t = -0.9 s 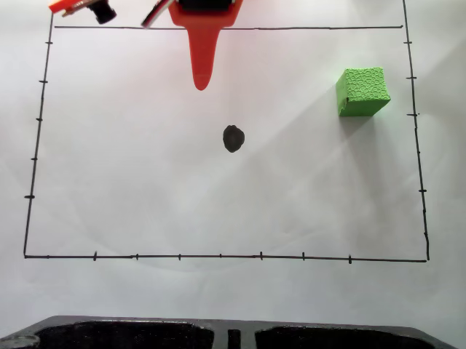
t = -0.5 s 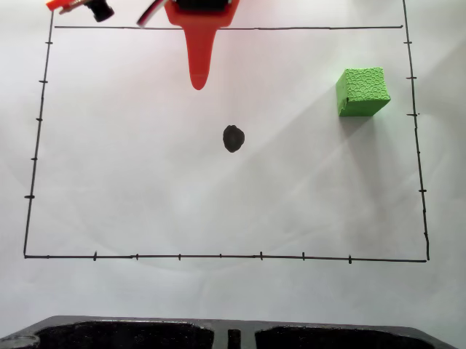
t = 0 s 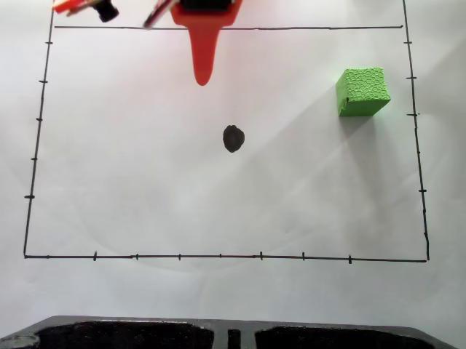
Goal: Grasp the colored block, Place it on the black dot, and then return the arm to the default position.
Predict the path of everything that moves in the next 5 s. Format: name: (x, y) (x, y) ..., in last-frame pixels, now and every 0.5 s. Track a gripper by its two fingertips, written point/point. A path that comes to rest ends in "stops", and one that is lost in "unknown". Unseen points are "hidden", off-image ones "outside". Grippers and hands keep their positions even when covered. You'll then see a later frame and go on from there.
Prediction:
orange robot gripper: (202, 85)/(204, 79) (210, 80)/(210, 74) (275, 69)/(274, 61) (331, 63)/(329, 51) (350, 75)/(349, 55) (361, 87)/(361, 56) (346, 105)/(346, 48) (350, 132)/(344, 63) (354, 137)/(347, 69) (360, 112)/(352, 71) (352, 117)/(343, 75)

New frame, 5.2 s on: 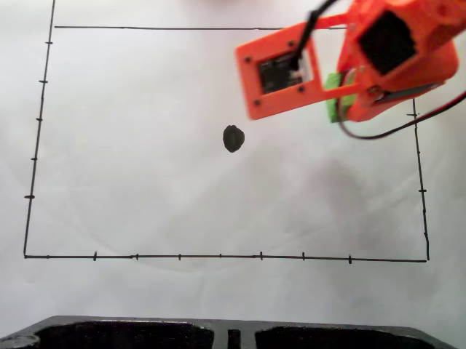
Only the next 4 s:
green block: (352, 95) (274, 121) hidden hidden hidden (232, 136) stops
orange robot gripper: (349, 119)/(339, 77) (279, 144)/(268, 105) (245, 156)/(235, 118) (239, 172)/(224, 121) (257, 177)/(223, 100) (248, 119)/(215, 55) (202, 21)/(199, 15) (212, 64)/(210, 59) (213, 88)/(212, 83)

